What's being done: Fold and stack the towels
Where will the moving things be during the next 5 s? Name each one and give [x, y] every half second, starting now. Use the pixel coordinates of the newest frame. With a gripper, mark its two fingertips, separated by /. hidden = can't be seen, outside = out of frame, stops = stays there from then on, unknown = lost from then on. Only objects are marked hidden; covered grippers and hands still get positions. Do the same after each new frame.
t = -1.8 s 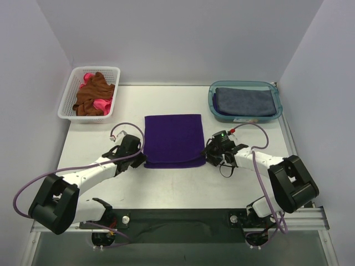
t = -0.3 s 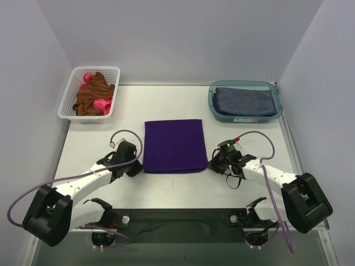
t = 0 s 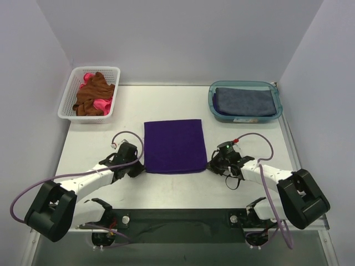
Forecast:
purple towel: [175, 146] [175, 147] [175, 150] [175, 151] [175, 152] [174, 157] [173, 160] stops
robot's left gripper: [145, 170]/[146, 169] [144, 164]/[145, 164] [143, 172]/[143, 172] [143, 174]/[144, 173] [142, 164]/[147, 161] [150, 174]/[152, 174] [140, 184]/[146, 181] [149, 137]/[158, 130] [149, 135]/[157, 129] [143, 115]/[152, 110] [137, 130]/[146, 129]
robot's right gripper: [205, 166]/[205, 166] [206, 156]/[206, 156] [206, 171]/[206, 171] [206, 171]/[208, 172] [202, 159]/[205, 161] [197, 172]/[199, 173] [201, 172]/[205, 175] [175, 126]/[184, 129] [186, 124]/[193, 128] [193, 119]/[201, 121] [198, 126]/[204, 125]

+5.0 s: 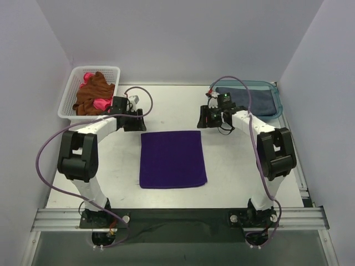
purple towel: [172, 161] [172, 161] [172, 161] [172, 161] [172, 161] [172, 161] [172, 158] [173, 151] [174, 149] [176, 154] [176, 159]
robot's left gripper: [137, 130]/[146, 129] [138, 134]/[146, 134] [139, 134]/[146, 134] [140, 134]/[145, 134] [140, 134]/[145, 134] [141, 134]/[143, 134] [142, 134]/[142, 134] [142, 128]/[142, 128] [140, 126]/[140, 126] [143, 140]/[143, 140] [144, 155]/[144, 155]
robot's right gripper: [198, 126]/[204, 125] [197, 130]/[202, 129] [196, 130]/[200, 129] [196, 131]/[199, 130] [197, 133]/[197, 133] [197, 133]/[197, 133] [197, 132]/[197, 132] [198, 120]/[198, 120] [203, 122]/[203, 122] [207, 132]/[207, 132] [208, 149]/[208, 149]

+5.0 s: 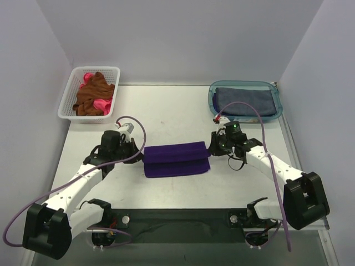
robot's left gripper: [144, 156]/[144, 156] [144, 169]/[144, 169] [144, 169]/[144, 169] [144, 166]/[144, 166] [142, 174]/[150, 172] [156, 160]/[163, 160] [156, 185]/[161, 185] [153, 174]/[161, 172] [150, 182]/[157, 181] [146, 178]/[155, 175] [152, 157]/[161, 153]
robot's right gripper: [208, 150]/[208, 150] [207, 159]/[207, 159] [207, 161]/[207, 161] [208, 159]/[208, 159] [203, 168]/[209, 168] [197, 154]/[200, 154] [200, 174]/[203, 175] [198, 165]/[204, 167] [198, 163]/[204, 165] [203, 161]/[209, 164] [183, 144]/[190, 146]

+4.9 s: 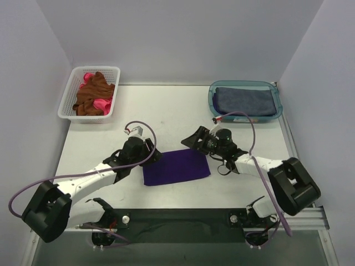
purple towel: [176, 167] [175, 162] [169, 157] stops
robot's left gripper: [153, 158]/[162, 154] [147, 156]/[155, 151] [143, 146]/[151, 141] [139, 165]/[146, 162] [131, 166]/[138, 161] [153, 148]/[170, 150] [195, 155]/[208, 161] [194, 164]/[203, 169] [196, 166]/[196, 166] [195, 168]/[195, 168] [194, 162]/[194, 162]
robot's right gripper: [184, 143]/[191, 146] [189, 142]/[194, 145] [192, 138]/[198, 140] [188, 159]/[194, 161] [196, 161]/[201, 164] [218, 142]/[234, 147] [232, 153]/[250, 160] [233, 158]/[251, 165] [223, 159]/[238, 167] [207, 154]/[216, 165] [195, 151]/[201, 162]

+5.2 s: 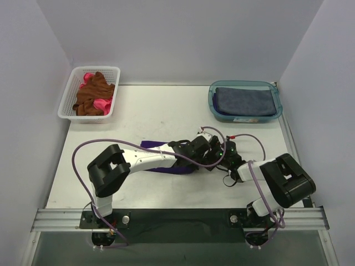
purple towel: [168, 158] [169, 158] [172, 158] [184, 133] [203, 106] [221, 93] [228, 90] [233, 90] [238, 92] [238, 97] [240, 97]
robot's left gripper: [195, 163]/[196, 163] [197, 162]/[197, 163] [189, 157]/[204, 164] [126, 132]/[145, 130] [118, 149]/[135, 147] [118, 151]/[136, 148] [118, 152]/[136, 149] [119, 153]/[136, 150] stops
robot's right gripper: [192, 150]/[198, 161] [191, 156]/[193, 161] [195, 158]/[195, 158] [198, 120]/[199, 120] [215, 87]/[215, 87] [233, 75]/[234, 75] [245, 75]/[246, 75] [250, 76]/[250, 76] [252, 76]/[253, 76] [253, 88]/[253, 88] [259, 89]/[260, 89]

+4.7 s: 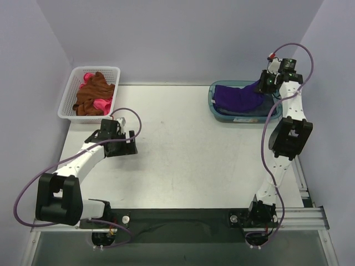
robot's left gripper: [120, 154]/[137, 152] [120, 155]/[137, 153] [121, 156]/[138, 153] [121, 156]/[138, 153] [121, 154]/[138, 152] [122, 154]/[139, 152] [122, 154]/[139, 151] [118, 145]/[135, 143] [87, 140]/[109, 134] [89, 158]/[109, 151] [84, 158]/[103, 150]
robot's right gripper: [255, 89]/[256, 89] [261, 89]/[262, 89] [260, 93]/[273, 93] [250, 95]/[259, 96] [215, 97]/[221, 96] [215, 109]/[217, 109] [214, 103]/[220, 104] [230, 96]/[249, 95] [266, 132]/[291, 137] [255, 151]/[278, 155] [256, 151]/[279, 155]

